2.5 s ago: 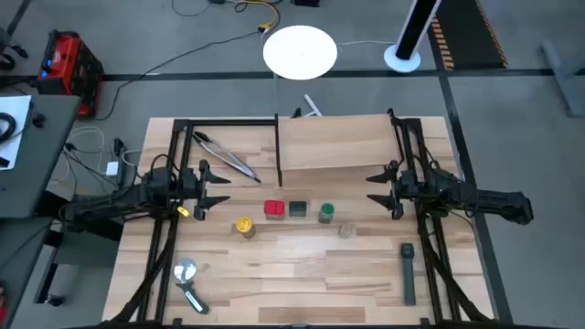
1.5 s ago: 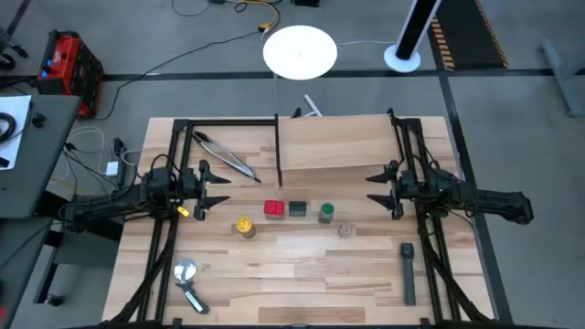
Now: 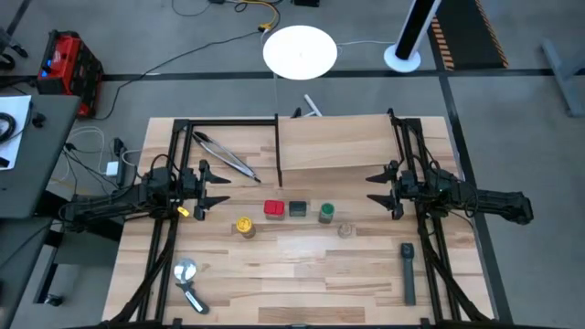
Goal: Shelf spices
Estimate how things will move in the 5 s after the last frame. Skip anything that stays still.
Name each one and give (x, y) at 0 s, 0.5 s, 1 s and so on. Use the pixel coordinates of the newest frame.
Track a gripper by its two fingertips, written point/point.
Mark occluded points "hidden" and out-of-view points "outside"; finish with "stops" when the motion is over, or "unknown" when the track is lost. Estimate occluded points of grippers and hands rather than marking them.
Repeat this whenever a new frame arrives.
left gripper: (231, 182)/(230, 197) (227, 167)/(227, 173) (227, 166)/(227, 168) (227, 167)/(229, 170) (227, 167)/(228, 170) (227, 166)/(228, 169) (233, 163)/(234, 170) (240, 160)/(240, 172) (247, 157)/(247, 173) (250, 203)/(240, 218) (254, 195)/(250, 209)
right gripper: (366, 179)/(367, 196) (366, 179)/(367, 196) (366, 179)/(367, 196) (366, 179)/(367, 196) (371, 172)/(372, 190) (386, 157)/(384, 177) (373, 157)/(372, 176) (360, 156)/(360, 175) (347, 155)/(347, 174) (335, 170)/(335, 189) (329, 178)/(330, 197)

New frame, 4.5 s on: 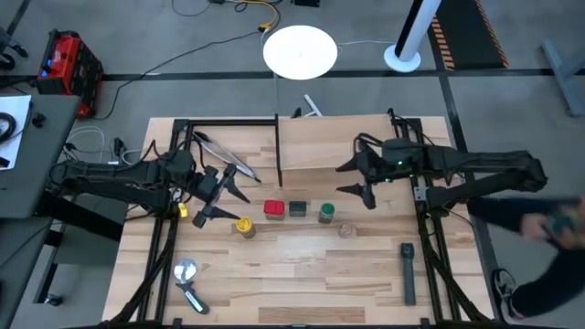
yellow-lidded spice jar: (246, 228) (246, 228) (246, 228) (246, 228) (246, 228) (246, 228) (246, 228) (246, 228) (245, 231) (250, 214) (260, 181)
left gripper: (250, 203)/(240, 218) (254, 195)/(250, 209) (245, 202)/(242, 216) (242, 205)/(240, 221) (245, 210)/(242, 227) (247, 213)/(244, 230) (248, 215)/(246, 232) (252, 220)/(249, 236) (253, 224)/(249, 237) (257, 208)/(250, 223) (268, 174)/(259, 192)
right gripper: (335, 170)/(335, 189) (329, 178)/(330, 197) (327, 182)/(328, 200) (330, 182)/(331, 200) (342, 178)/(341, 196) (348, 182)/(346, 201) (349, 184)/(346, 202) (349, 185)/(346, 202) (349, 185)/(346, 202) (355, 186)/(352, 203) (362, 189)/(359, 205)

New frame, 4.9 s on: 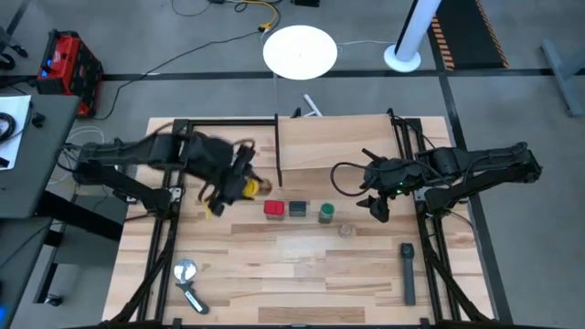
yellow-lidded spice jar: (256, 187) (276, 154) (289, 154) (289, 147) (292, 148) stops
left gripper: (263, 181)/(255, 199) (285, 147)/(274, 163) (296, 149)/(284, 164) (297, 141)/(287, 156) (301, 141)/(291, 156) stops
right gripper: (359, 187)/(356, 204) (374, 196)/(370, 212) (382, 195)/(377, 211) (382, 196)/(378, 212) (383, 196)/(378, 212) (385, 196)/(379, 211) (385, 196)/(379, 211) (385, 196)/(379, 210) (385, 196)/(379, 210) (385, 199)/(380, 214) (386, 201)/(380, 217)

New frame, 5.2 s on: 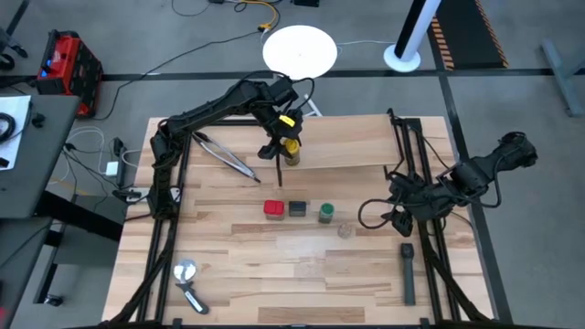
left gripper: (301, 145)/(292, 158) (301, 145)/(291, 158) (300, 140)/(290, 155) (299, 132)/(289, 149) (285, 150)/(271, 165) (253, 174)/(239, 192) (222, 176)/(210, 198) (233, 186)/(224, 207) (262, 189)/(258, 209) (269, 195)/(264, 212) (275, 200)/(269, 217)
right gripper: (386, 201)/(380, 217) (386, 201)/(380, 217) (386, 201)/(380, 217) (386, 201)/(380, 217) (385, 196)/(379, 212) (379, 191)/(373, 208) (373, 192)/(366, 208) (365, 188)/(360, 206) (342, 181)/(339, 203) (323, 175)/(322, 204) (314, 177)/(317, 211)

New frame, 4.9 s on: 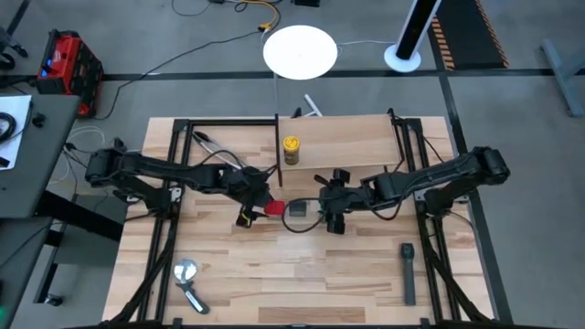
red-lidded spice container: (274, 210) (274, 211) (274, 201) (274, 191) (276, 183) (277, 184) (278, 186) (278, 186) (279, 186) (282, 187) (330, 160)
left gripper: (274, 200)/(269, 217) (276, 202)/(271, 219) (276, 192)/(272, 209) (275, 181)/(272, 200) (276, 174)/(274, 192) (278, 174)/(276, 193) (278, 176)/(276, 195) (278, 176)/(276, 195) (278, 176)/(277, 195) (278, 176)/(278, 198) (271, 178)/(269, 200)
right gripper: (314, 177)/(317, 211) (314, 177)/(316, 212) (307, 177)/(309, 206) (301, 177)/(301, 200) (294, 177)/(294, 197) (288, 175)/(288, 196) (286, 175)/(286, 195) (285, 176)/(285, 195) (284, 176)/(284, 194) (287, 179)/(287, 196) (335, 156)/(330, 170)

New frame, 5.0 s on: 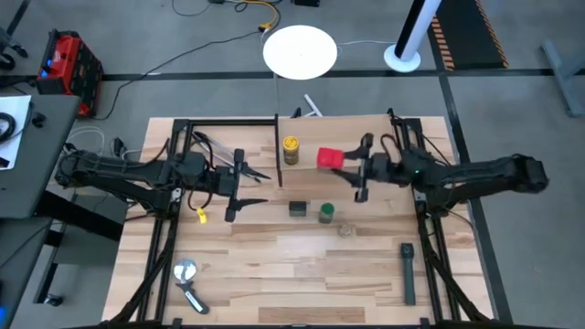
red-lidded spice container: (330, 160) (324, 150) (319, 150) (315, 151) (317, 149) (317, 146) (317, 146) (315, 147) (312, 149) stops
left gripper: (271, 178)/(269, 200) (271, 154)/(271, 176) (275, 148)/(271, 168) (276, 149)/(271, 168) (276, 149)/(271, 168) (272, 141)/(270, 160) (257, 111)/(264, 126) (256, 121)/(264, 130) (259, 123)/(266, 133) (261, 125)/(267, 136) (267, 156)/(265, 169)
right gripper: (335, 156)/(330, 170) (329, 145)/(324, 157) (324, 145)/(321, 157) (320, 145)/(317, 158) (325, 140)/(321, 155) (334, 135)/(330, 150) (340, 133)/(335, 142) (327, 140)/(327, 142) (325, 144)/(324, 147) (324, 146)/(324, 148) (336, 158)/(336, 161)

